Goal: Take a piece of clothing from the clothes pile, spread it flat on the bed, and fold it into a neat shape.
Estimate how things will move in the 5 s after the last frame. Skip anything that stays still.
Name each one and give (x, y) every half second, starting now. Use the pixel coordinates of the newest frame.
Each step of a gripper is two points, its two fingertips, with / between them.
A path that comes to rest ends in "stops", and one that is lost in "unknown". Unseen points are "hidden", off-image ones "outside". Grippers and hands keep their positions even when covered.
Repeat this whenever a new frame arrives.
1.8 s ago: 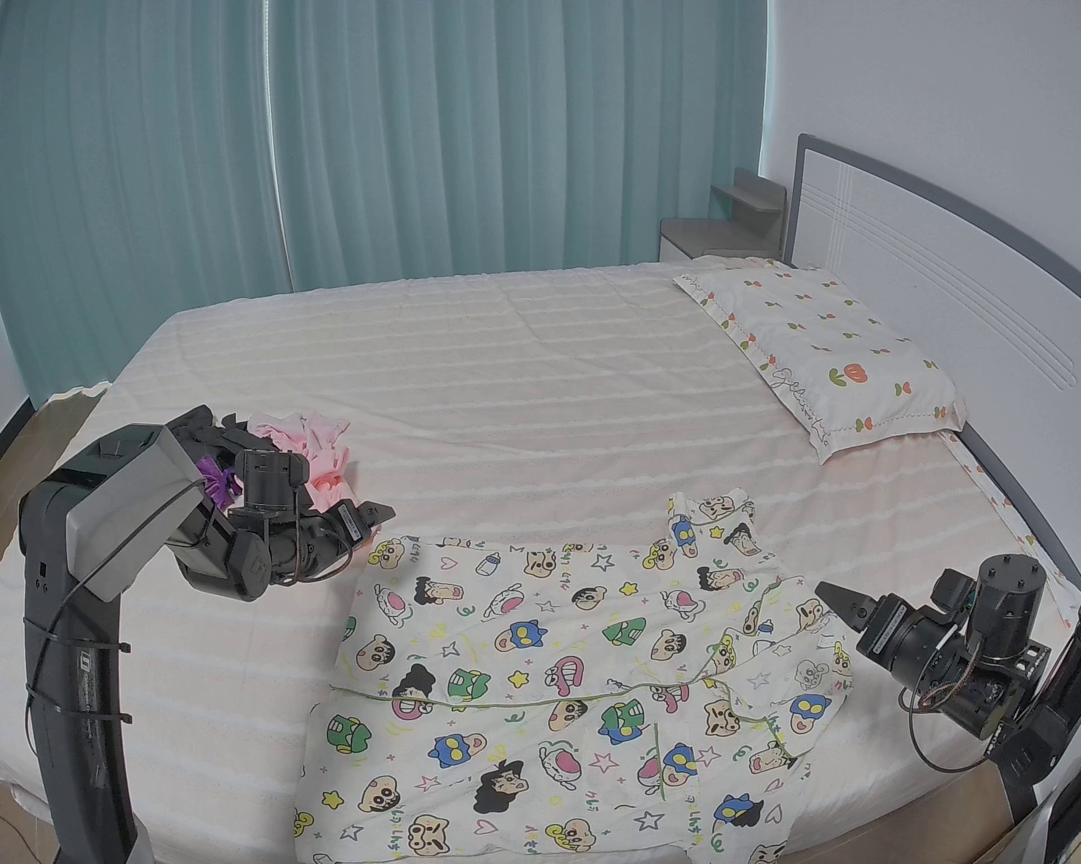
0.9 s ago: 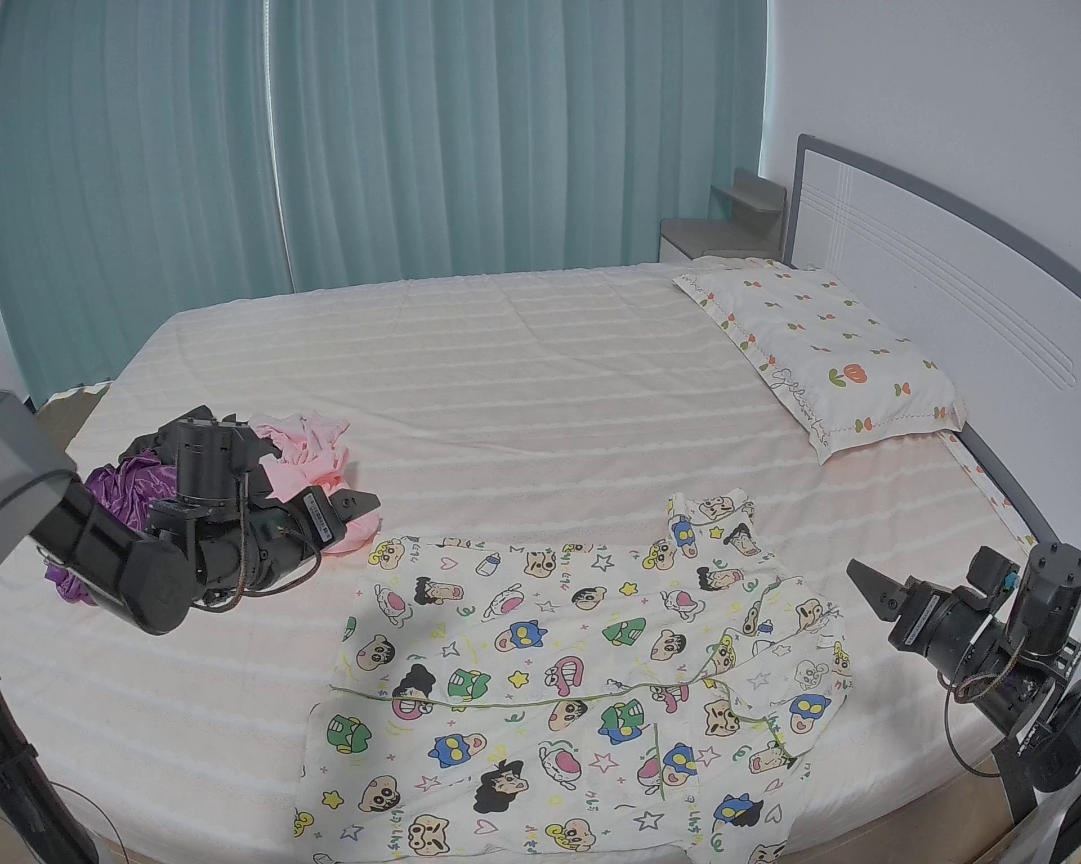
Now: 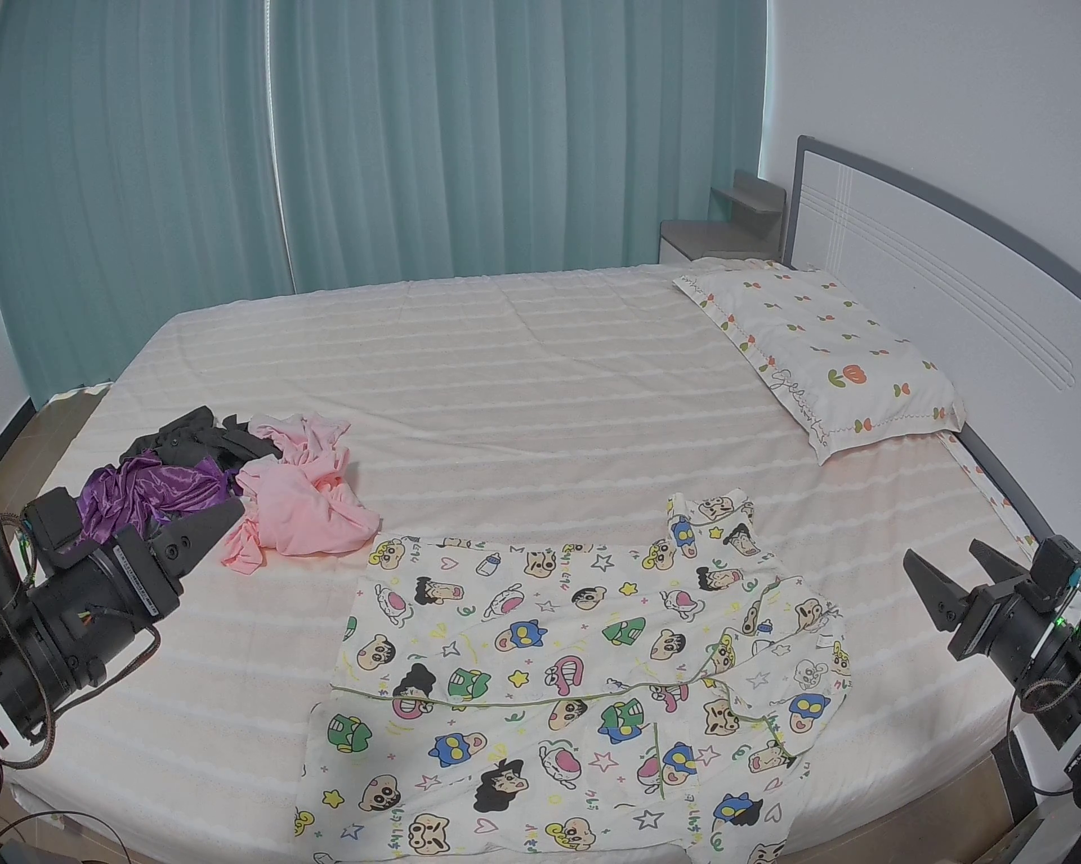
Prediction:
robot's left gripper: (168, 539)/(226, 497) (252, 573)/(317, 517) (292, 579)/(362, 523) (332, 548)/(396, 508) (362, 547)/(422, 521) (359, 547)/(416, 524) (385, 553)/(407, 544) (366, 537)/(369, 535) (353, 522)/(355, 521) (340, 522)/(342, 521) (311, 546)/(362, 512)
robot's right gripper: (916, 550)/(978, 543) (885, 586)/(949, 587) (882, 581)/(943, 588) (882, 565)/(942, 574) (873, 569)/(933, 577) stops

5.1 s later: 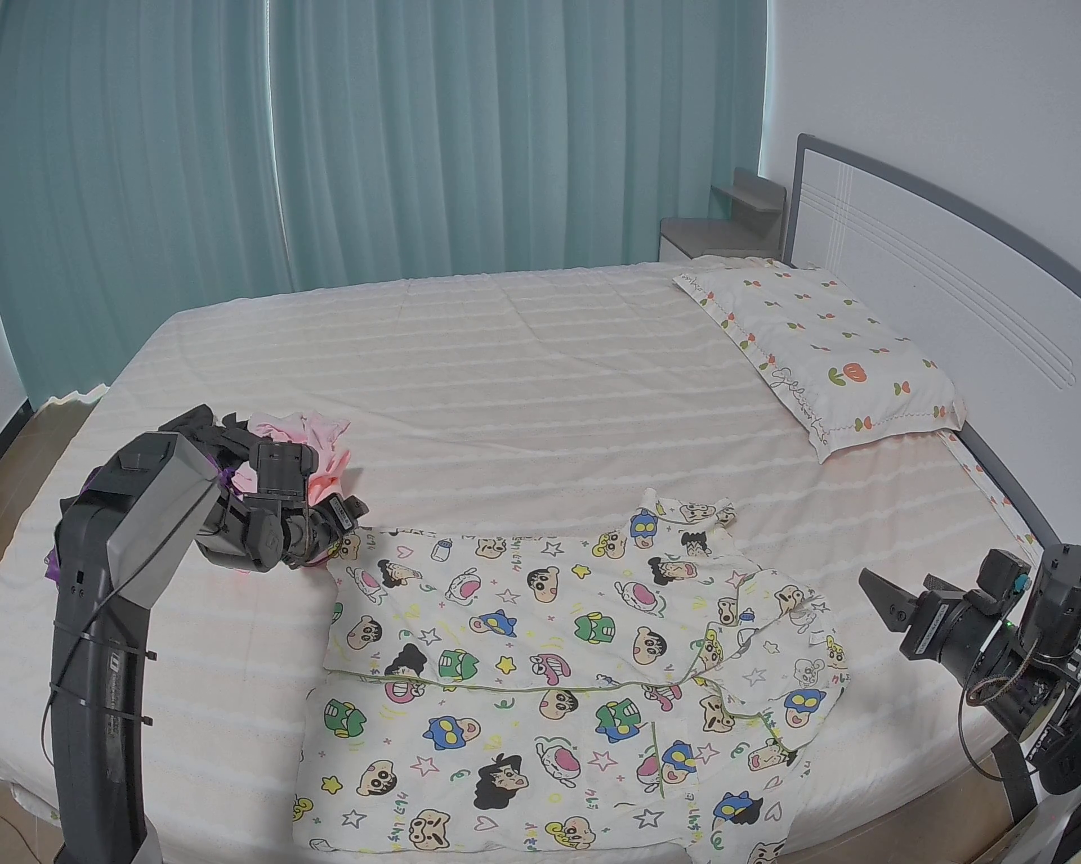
white cartoon-print pajama shirt: (568, 687) (568, 687) (572, 657) (573, 613) (573, 604) (573, 603) (573, 602) (574, 601) (579, 596) stops
robot's left gripper: (310, 548)/(360, 512) (306, 623)/(359, 576) (316, 705)/(373, 652) (310, 730)/(367, 681) (310, 729)/(375, 698) (317, 739)/(384, 717) (342, 726)/(353, 722) (331, 705)/(334, 703) (304, 657)/(306, 654) (301, 637)/(303, 634) (309, 622)/(311, 619)
robot's right gripper: (867, 573)/(928, 580) (861, 574)/(921, 583) (853, 579)/(913, 588) (844, 602)/(906, 607) (831, 613)/(893, 618) (822, 622)/(886, 625) (816, 644)/(880, 645) (763, 719)/(830, 709) (746, 758)/(810, 740) (720, 783)/(777, 753) (708, 765)/(764, 739)

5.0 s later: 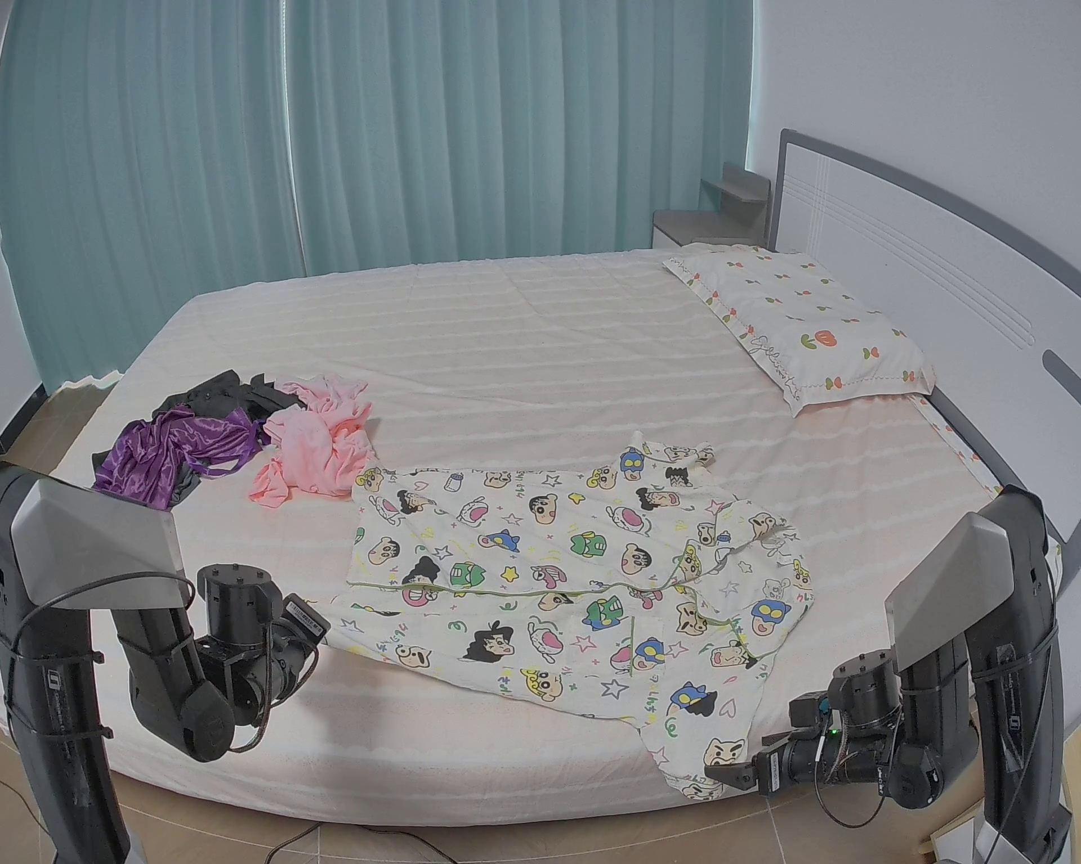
white cartoon-print pajama shirt: (583, 592) (583, 592) (583, 594) (580, 598) (577, 601) (576, 611) (576, 625) (576, 637) (576, 633) (577, 629) (579, 621)
robot's left gripper: (309, 622)/(311, 619) (309, 625)/(311, 622) (313, 643)/(315, 640) (327, 687)/(329, 685) (326, 721)/(329, 719) (330, 742)/(333, 741) (325, 768)/(329, 767) (321, 793)/(324, 793) (319, 761)/(322, 761) (336, 733)/(340, 731) (350, 683)/(353, 681)
robot's right gripper: (708, 765)/(764, 739) (688, 742)/(739, 721) (728, 756)/(731, 755) (755, 764)/(757, 763) (761, 760)/(763, 759) (780, 784)/(782, 783) (788, 797)/(789, 795) (794, 816)/(796, 814) (801, 779)/(803, 778) (799, 741)/(801, 740) (795, 706)/(797, 705)

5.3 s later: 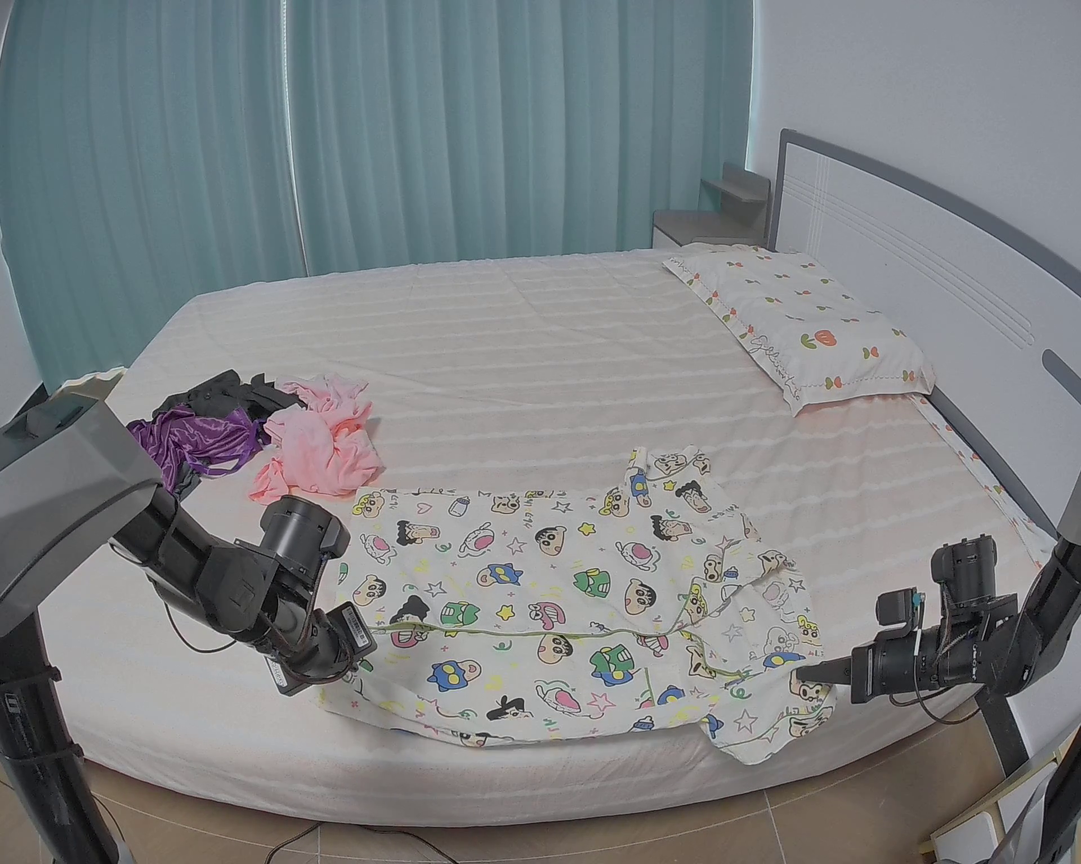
white cartoon-print pajama shirt: (578, 614) (577, 603) (576, 592) stops
robot's left gripper: (350, 668)/(354, 666) (339, 614)/(342, 612) (343, 595)/(345, 593) (342, 583)/(344, 581) (342, 585)/(353, 572) (311, 603)/(352, 546) (292, 641)/(327, 572) (280, 667)/(300, 589) (277, 678)/(297, 598) stops
robot's right gripper: (799, 667)/(801, 667) (797, 634)/(799, 634) (789, 616)/(791, 616) (773, 591)/(775, 591) (763, 587)/(768, 587) (776, 553)/(818, 576) (779, 565)/(810, 611) (743, 611)/(777, 662) (750, 612)/(785, 662) (785, 595)/(815, 648) (780, 623)/(820, 668)

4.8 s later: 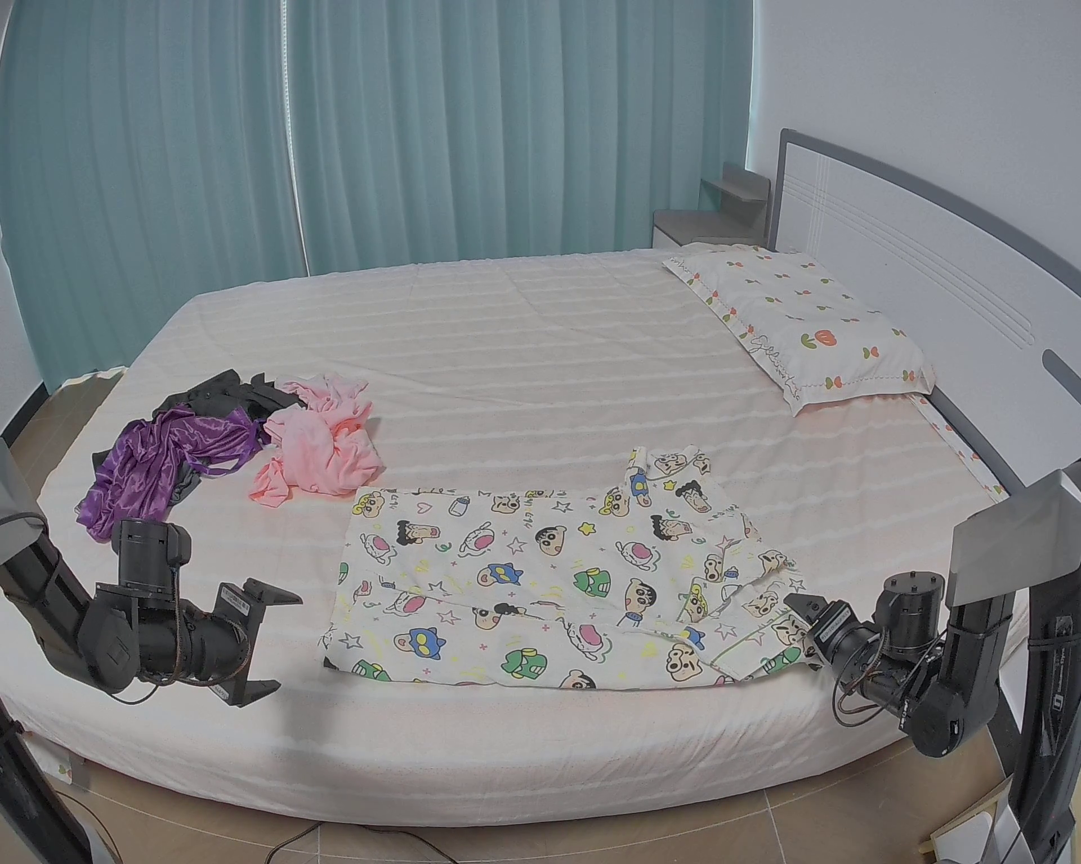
robot's right gripper: (789, 604)/(823, 654) (773, 647)/(816, 688) (750, 648)/(792, 692) (728, 627)/(769, 671) (749, 652)/(751, 654) (737, 612)/(739, 614) (728, 537)/(731, 539) (723, 532)/(726, 533) (730, 586)/(732, 588) (725, 584)/(728, 585) (722, 608)/(725, 610)

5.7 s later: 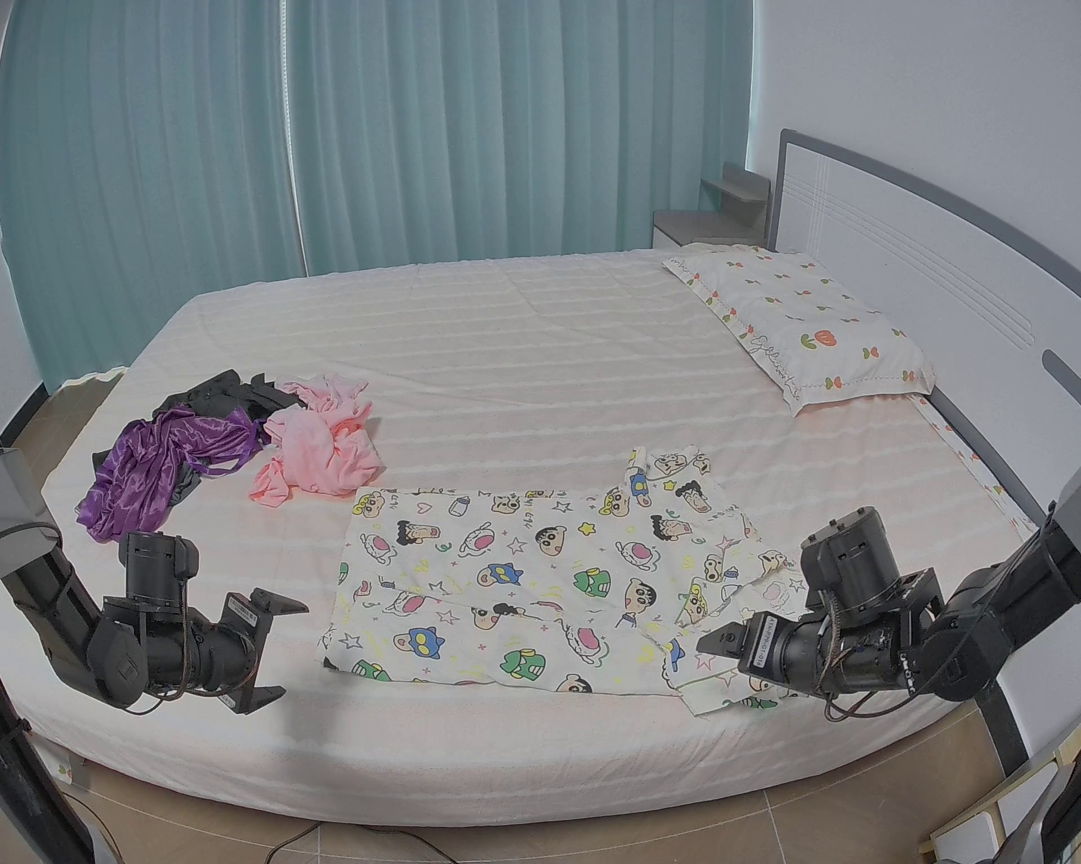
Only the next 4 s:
white cartoon-print pajama shirt: (578, 591) (578, 591) (578, 591) (578, 591) (578, 594) (578, 633) (565, 640) (552, 647) (549, 648)
robot's left gripper: (283, 688)/(304, 611) (283, 688)/(304, 611) (284, 687)/(305, 611) (288, 676)/(306, 596) (298, 677)/(314, 595) (299, 678)/(316, 597) (300, 677)/(318, 596) (297, 671)/(331, 604) (291, 646)/(352, 640)
robot's right gripper: (710, 639)/(784, 668) (714, 614)/(777, 649) (739, 582)/(796, 624) (763, 539)/(816, 590) (769, 532)/(820, 584) (764, 541)/(816, 592) (762, 545)/(814, 594) (757, 554)/(811, 602) (745, 586)/(801, 629)

